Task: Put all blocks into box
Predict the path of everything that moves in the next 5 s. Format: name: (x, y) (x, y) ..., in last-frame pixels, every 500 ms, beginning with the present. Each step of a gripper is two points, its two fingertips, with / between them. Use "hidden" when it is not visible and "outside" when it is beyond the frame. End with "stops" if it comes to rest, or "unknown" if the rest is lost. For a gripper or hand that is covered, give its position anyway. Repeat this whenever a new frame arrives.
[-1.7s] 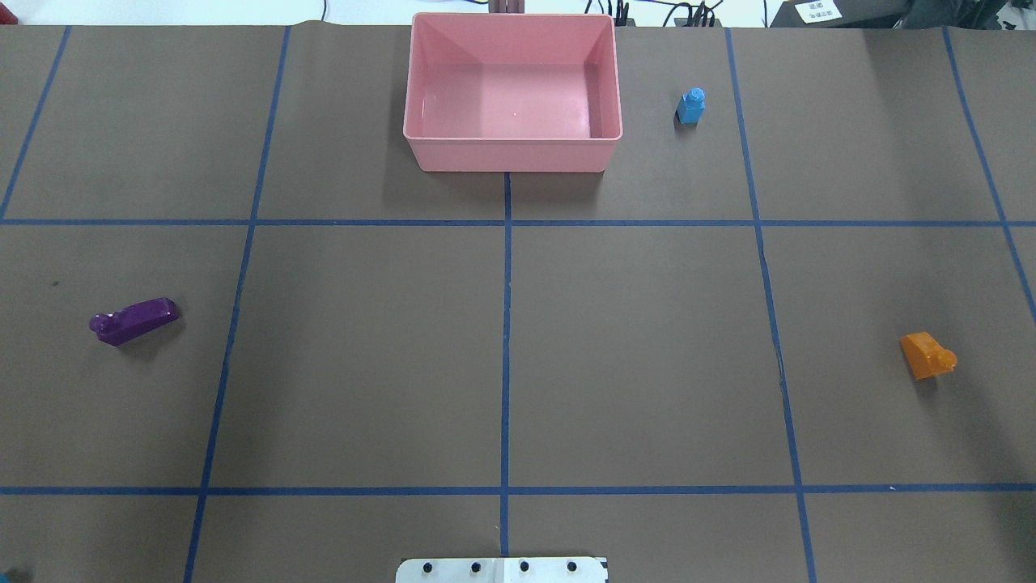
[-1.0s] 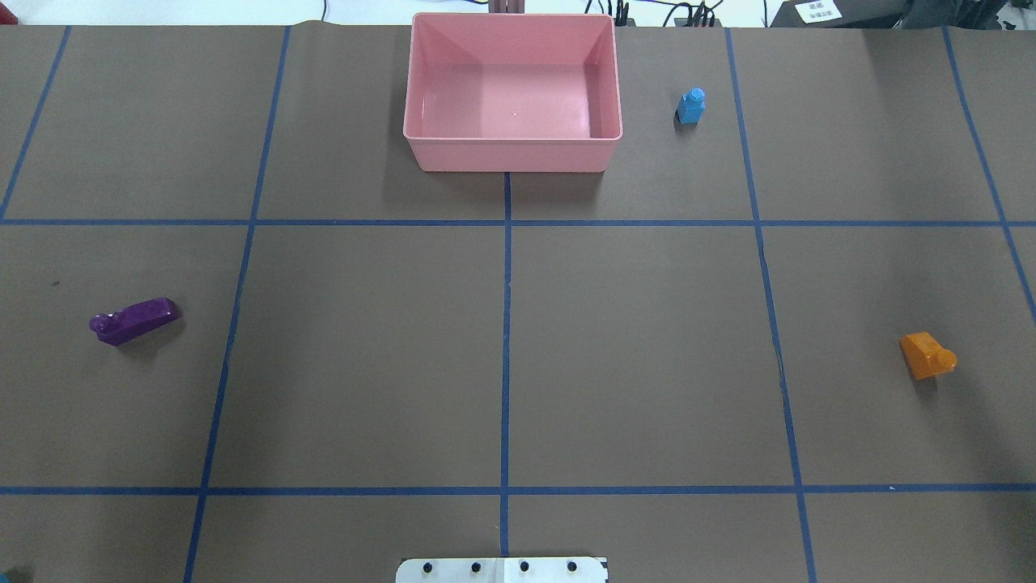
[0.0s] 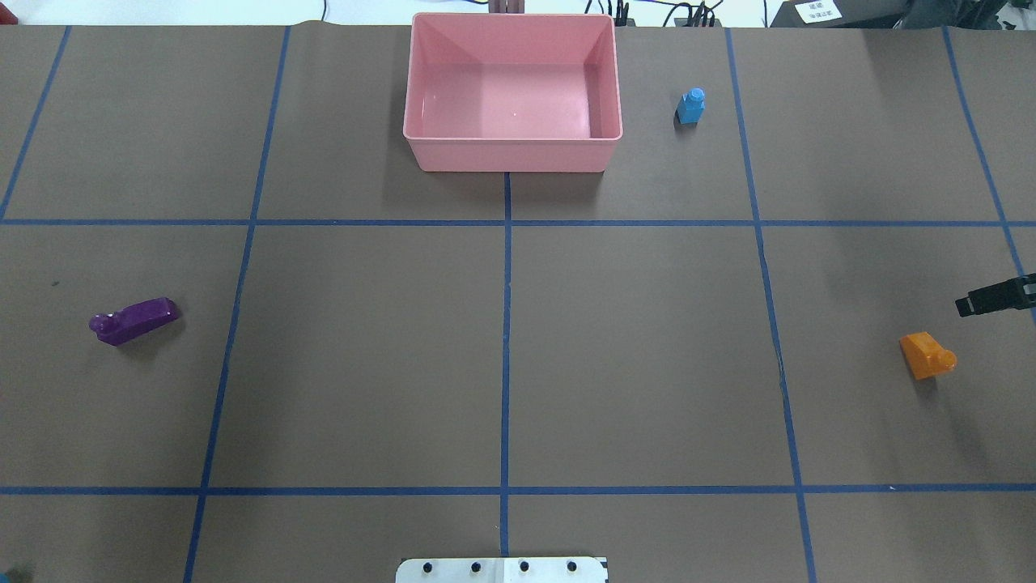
orange block: (928, 355) (928, 355) (928, 355) (928, 355) (926, 353) (908, 321) (824, 226) (700, 118) hidden hidden (573, 100)
robot's right gripper: (964, 308)/(1025, 296) (924, 336)/(981, 327) (922, 363)/(977, 353) (917, 364)/(958, 357) (918, 362)/(942, 358) (912, 339)/(933, 336) (831, 236)/(853, 235) (690, 120)/(715, 120) (590, 45)/(614, 46) (568, 69)/(590, 68) (563, 106)/(583, 105)

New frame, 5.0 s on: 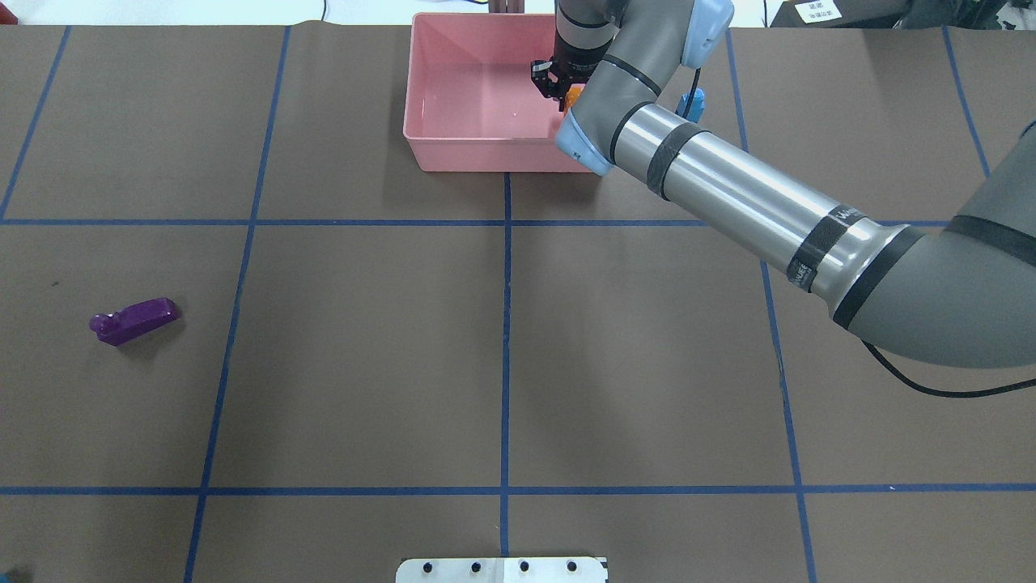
orange block: (573, 100) (570, 109) (567, 118) stops
robot's left gripper: outside outside outside outside outside outside/(29, 280) (78, 281)/(105, 330) (92, 288)/(114, 340) (107, 294)/(127, 345) (122, 308)/(132, 334) (130, 312)/(139, 329)
robot's right gripper: (564, 107)/(583, 106) (562, 112)/(583, 111) (543, 98)/(596, 96) (541, 43)/(602, 44) (595, 31)/(665, 32) (739, 142)/(813, 137) (857, 236)/(936, 229) (885, 266)/(963, 258) (885, 284)/(962, 274) stops

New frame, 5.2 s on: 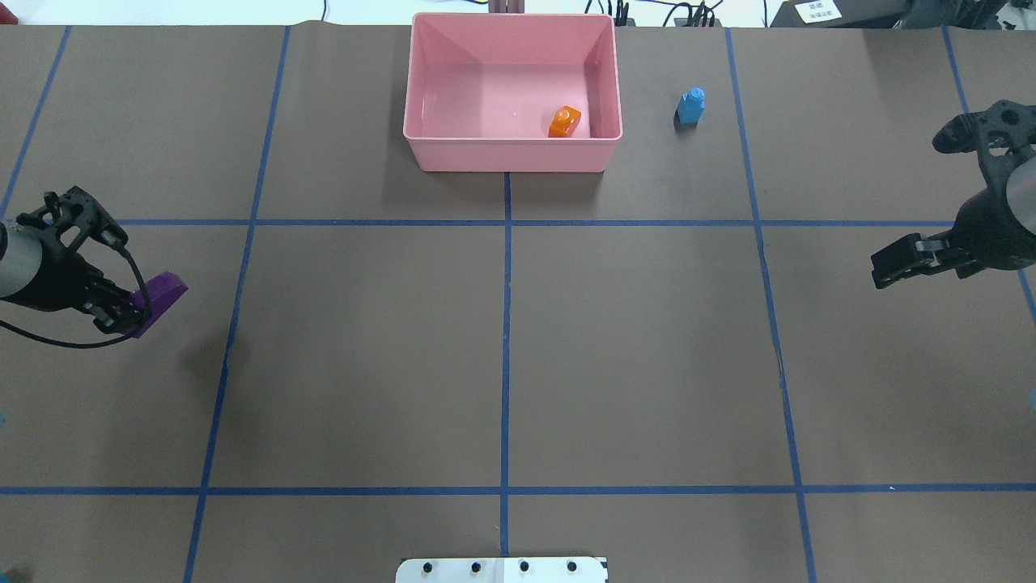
purple block: (151, 304) (215, 247) (306, 183) (378, 121) (432, 62) hidden hidden (439, 115) stops
robot's left gripper: (134, 301)/(147, 317) (190, 252)/(209, 258) (294, 182)/(317, 184) (391, 118)/(414, 117) (421, 73)/(443, 72) (427, 77)/(450, 77) (428, 74)/(482, 77) (383, 73)/(446, 78) (216, 122)/(275, 140) (47, 176)/(101, 202) (27, 188)/(80, 214)
robot's right gripper: (878, 281)/(955, 271) (862, 268)/(938, 258) (859, 265)/(934, 255) (851, 259)/(925, 249) (845, 253)/(919, 243) (845, 253)/(919, 243) (834, 242)/(906, 232) (778, 175)/(848, 168) (734, 122)/(795, 116) (702, 99)/(756, 93) (673, 97)/(724, 93)

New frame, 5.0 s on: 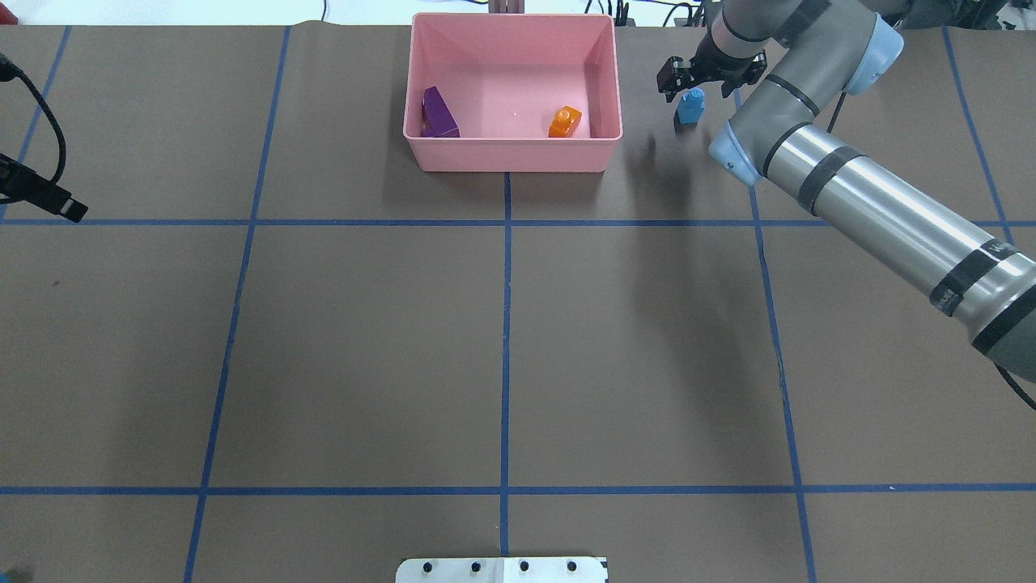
small blue block: (691, 107) (691, 107) (688, 104) (687, 54) (621, 18) (542, 50) (490, 120) (468, 125) stops
robot's left gripper: (27, 188)/(80, 214) (28, 189)/(82, 215) (29, 189)/(83, 215) (30, 189)/(85, 213) (30, 189)/(85, 213) (30, 190)/(85, 214) (30, 191)/(85, 214) (23, 197)/(78, 220) outside/(24, 267) outside/(2, 337) (18, 388)/(59, 433)
robot's right gripper: (672, 98)/(723, 93) (668, 113)/(713, 107) (676, 106)/(696, 103) (677, 55)/(697, 54) (604, 5)/(625, 10) (513, 38)/(534, 45) (486, 72)/(529, 83) (476, 55)/(535, 69) (515, 51)/(584, 63) (653, 124)/(729, 127) (779, 212)/(859, 206)

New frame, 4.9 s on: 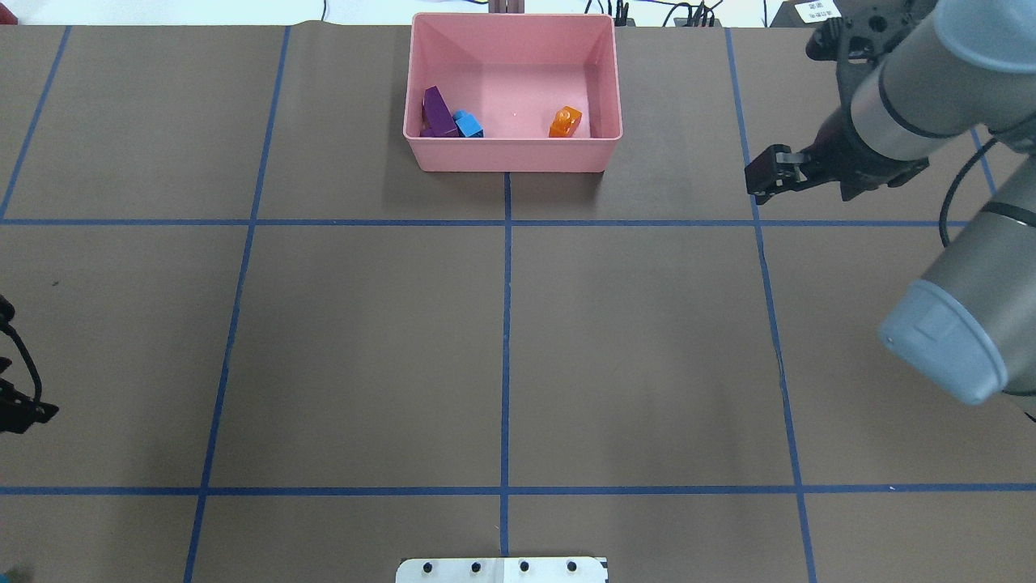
long blue block: (2, 580) (2, 580) (2, 580) (2, 580) (2, 580) (2, 580) (2, 580) (2, 580) (18, 577) (94, 524) (221, 435)
robot's left gripper: (6, 367)/(49, 410) outside/(16, 531) outside outside outside outside outside outside (1, 581)/outside (92, 499)/(109, 514) (214, 409)/(234, 416)
robot's right gripper: (759, 197)/(838, 193) (842, 263)/(919, 257) (903, 313)/(976, 306) (913, 324)/(985, 317) (913, 324)/(985, 317) (912, 322)/(984, 315) (911, 322)/(983, 315) (911, 321)/(983, 314) stops

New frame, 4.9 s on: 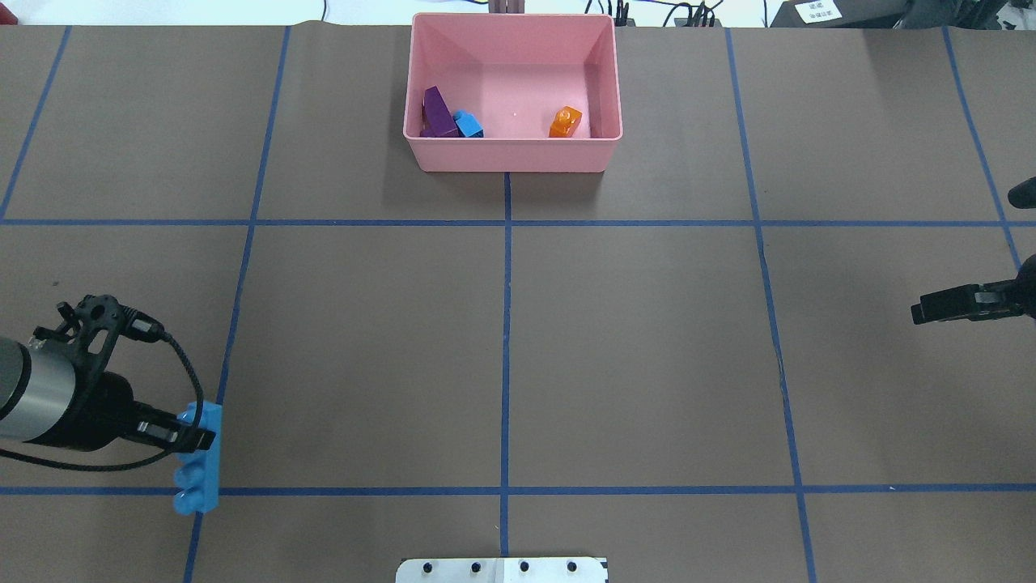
long blue block: (199, 458) (307, 343) (390, 219) (451, 113) (497, 39) (504, 59) (511, 79) (524, 102) (533, 113) stops
robot's left gripper: (191, 428)/(211, 436) (290, 319)/(312, 319) (365, 190)/(389, 185) (438, 68)/(463, 59) outside (464, 20)/(485, 11) (485, 61)/(504, 52) (482, 71)/(528, 51) (501, 68)/(560, 43) (450, 101)/(517, 87) (279, 192)/(342, 200)
robot's right gripper: (917, 315)/(988, 310) (918, 314)/(989, 310) (918, 314)/(989, 310) (918, 314)/(989, 310) (917, 313)/(989, 309) (917, 313)/(989, 310) (917, 314)/(989, 310) (917, 314)/(989, 310) (926, 315)/(997, 309) (999, 330)/outside outside

